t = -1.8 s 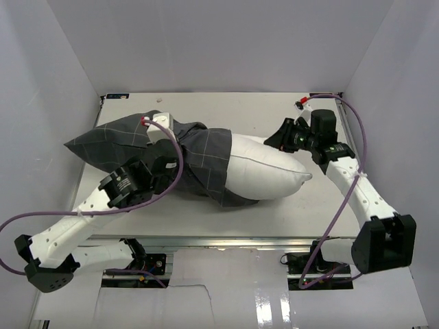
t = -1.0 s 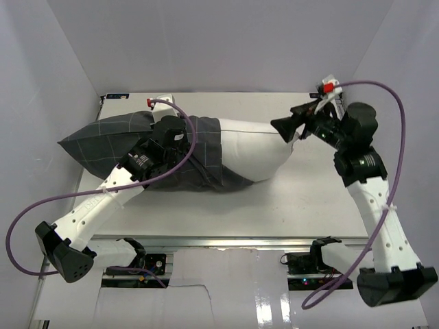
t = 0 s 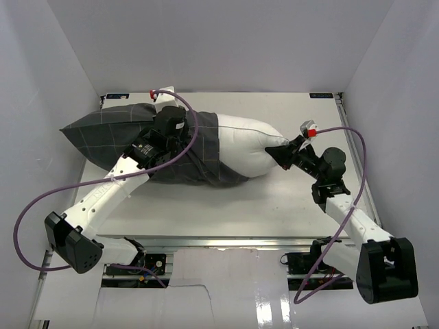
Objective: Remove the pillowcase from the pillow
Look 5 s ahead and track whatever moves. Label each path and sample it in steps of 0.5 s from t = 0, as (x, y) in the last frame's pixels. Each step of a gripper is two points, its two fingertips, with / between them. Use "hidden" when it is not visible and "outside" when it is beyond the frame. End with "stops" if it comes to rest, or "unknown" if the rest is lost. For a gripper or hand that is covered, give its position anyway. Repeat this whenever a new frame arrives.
white pillow: (185, 145) (189, 143) (193, 139) (200, 134) (209, 131) (220, 135) (229, 139) (228, 142) (223, 143) (219, 141) (219, 141)
dark grey checked pillowcase: (152, 145) (158, 141) (168, 136) (171, 127) (178, 115) (181, 113) (182, 114) (178, 120) (172, 127) (169, 130) (169, 130)
robot's left gripper: (182, 125)/(182, 125) (194, 114)/(194, 114) (199, 110)/(220, 112) (215, 154)/(234, 159) (211, 150)/(211, 150) (173, 135)/(173, 135) (165, 126)/(165, 126) (157, 127)/(157, 127) (162, 136)/(162, 136) (165, 132)/(165, 132) (171, 135)/(171, 135)
robot's right gripper: (265, 147)/(266, 146) (272, 139)/(273, 139) (267, 128)/(268, 128) (271, 126)/(271, 126) (278, 127)/(278, 127) (287, 130)/(287, 131) (295, 132)/(295, 132) (295, 132)/(296, 133) (288, 128)/(290, 129) (266, 123)/(286, 116) (229, 181)/(237, 160)

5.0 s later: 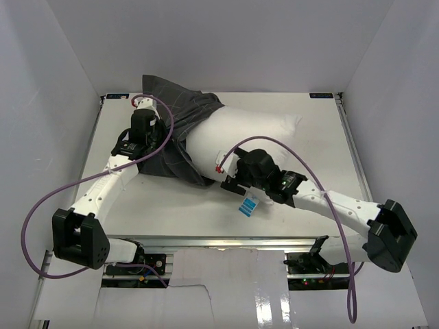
white pillow: (219, 141) (216, 137) (222, 137) (227, 138) (231, 140) (231, 142) (230, 145) (232, 145) (241, 149) (251, 150) (252, 149)
dark grey checked pillowcase: (169, 130) (164, 133) (171, 132) (174, 132) (177, 132) (176, 136) (174, 140) (175, 141) (181, 146) (180, 145) (176, 142)
robot's left gripper: (171, 135)/(171, 135) (172, 134)/(172, 134) (159, 140)/(176, 137) (166, 151)/(181, 149) (167, 144)/(167, 144) (150, 134)/(150, 134) (125, 139)/(125, 139) (122, 136)/(122, 136) (115, 139)/(115, 139) (100, 136)/(100, 136) (95, 133)/(95, 133)
robot's right gripper: (229, 181)/(237, 160) (232, 163)/(236, 155) (239, 148)/(239, 148) (241, 149)/(241, 149) (244, 150)/(244, 150) (271, 143)/(271, 143) (271, 145)/(271, 145) (280, 145)/(280, 145) (295, 144)/(295, 144) (307, 146)/(307, 146) (311, 146)/(311, 146)

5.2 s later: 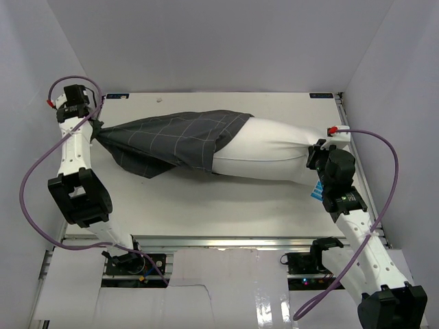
white pillow: (252, 148) (252, 149) (252, 149) (251, 151) (238, 157) (239, 162) (243, 167) (247, 169) (257, 169) stops
dark grey checked pillowcase: (174, 141) (172, 143) (170, 146) (171, 148) (170, 149) (173, 152) (176, 154) (177, 157) (176, 164) (173, 163) (173, 159)
robot's left gripper: (93, 136)/(93, 136) (92, 140)/(92, 140) (89, 150)/(89, 150) (82, 149)/(87, 144) (127, 116)/(139, 107) (201, 137)/(215, 136) (217, 133)/(222, 134) (210, 125)/(210, 125) (178, 124)/(178, 124) (156, 132)/(176, 124) (153, 155)/(172, 148)
robot's right gripper: (312, 146)/(312, 146) (315, 146)/(315, 146) (316, 146)/(316, 146) (311, 145)/(311, 145) (295, 155)/(295, 155) (279, 167)/(293, 161) (254, 144)/(270, 138) (257, 160)/(257, 160) (272, 161)/(272, 161) (274, 156)/(274, 156) (274, 153)/(275, 153)

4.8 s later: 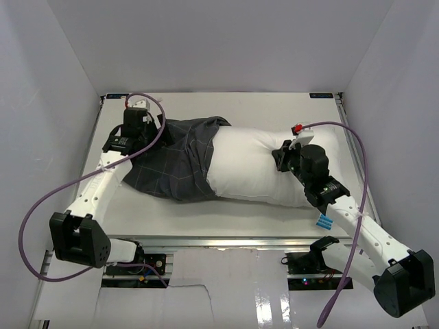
white pillow: (257, 165) (259, 169) (259, 168) (265, 161) (274, 155) (293, 158) (290, 158) (274, 153) stops
dark grey checked pillowcase: (171, 158) (176, 160) (177, 160) (173, 152) (166, 143) (133, 152) (122, 158) (143, 154) (155, 152) (147, 153) (147, 152)
robot's left gripper: (153, 146)/(174, 139) (142, 150)/(161, 141) (156, 149)/(163, 148) (115, 136)/(115, 136) (96, 124)/(96, 124) (58, 123)/(58, 123) (113, 129)/(113, 129) (160, 130)/(160, 130) (165, 133)/(180, 123) (174, 134)/(194, 128) (199, 166)/(219, 170)
robot's right gripper: (273, 151)/(273, 151) (274, 157)/(274, 157) (273, 157)/(273, 157) (291, 146)/(291, 146) (307, 139)/(307, 139) (326, 139)/(326, 139) (305, 137)/(305, 137) (284, 134)/(284, 134) (291, 131)/(291, 131) (272, 120)/(294, 125) (258, 139)/(279, 137)

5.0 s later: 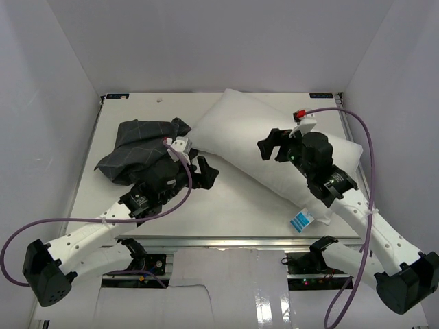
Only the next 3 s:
white pillow: (275, 151) (275, 151) (286, 145) (296, 145) stops
robot's left gripper: (197, 167)/(217, 171) (172, 173)/(193, 171) (175, 170)/(194, 169) (179, 172)/(198, 172) (182, 143)/(204, 145) (188, 158)/(207, 164) (185, 168)/(203, 174)
robot's right gripper: (258, 142)/(279, 139) (215, 171)/(227, 160) (209, 145)/(225, 139) (217, 139)/(233, 135) (246, 122)/(267, 117) (265, 162)/(285, 155) (267, 166)/(287, 159)

